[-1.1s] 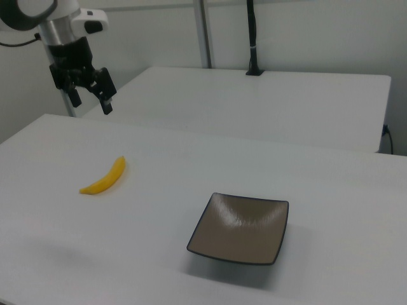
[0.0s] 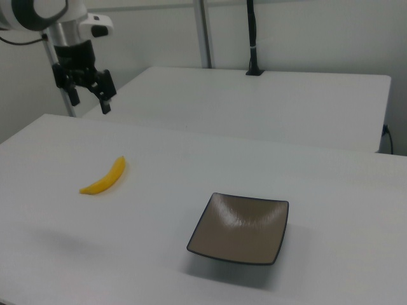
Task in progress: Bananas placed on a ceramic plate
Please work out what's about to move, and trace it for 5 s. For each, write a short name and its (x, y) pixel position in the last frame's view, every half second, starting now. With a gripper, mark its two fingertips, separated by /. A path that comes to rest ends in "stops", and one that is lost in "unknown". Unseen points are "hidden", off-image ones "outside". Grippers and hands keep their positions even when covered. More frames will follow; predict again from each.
yellow banana: (109, 180) (109, 180) (109, 180) (109, 180) (109, 180) (109, 180) (109, 180) (108, 168) (106, 146) (104, 124) (118, 119)
gripper: (107, 113)/(79, 106) (90, 103)/(67, 94) (89, 126)/(70, 116) (108, 143)/(90, 133) (117, 160)/(100, 151) (122, 168)/(105, 162) (121, 177)/(107, 172) (118, 177)/(112, 175) (117, 153)/(110, 151) (111, 110)/(102, 109) (135, 106)/(122, 107)

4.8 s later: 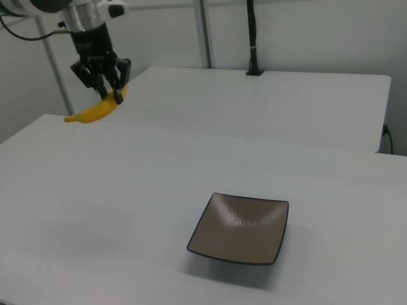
yellow banana: (102, 108) (154, 143) (205, 178) (243, 207) (242, 221) (239, 227) (236, 231) (236, 232) (238, 231) stops
gripper: (121, 103)/(109, 103) (178, 127)/(165, 127) (234, 169)/(220, 169) (264, 197)/(250, 196) (259, 214)/(246, 213) (254, 219)/(241, 218) (251, 224)/(238, 222) (250, 227)/(238, 225) (256, 229)/(231, 225) (264, 219)/(229, 214) (218, 154)/(178, 152)

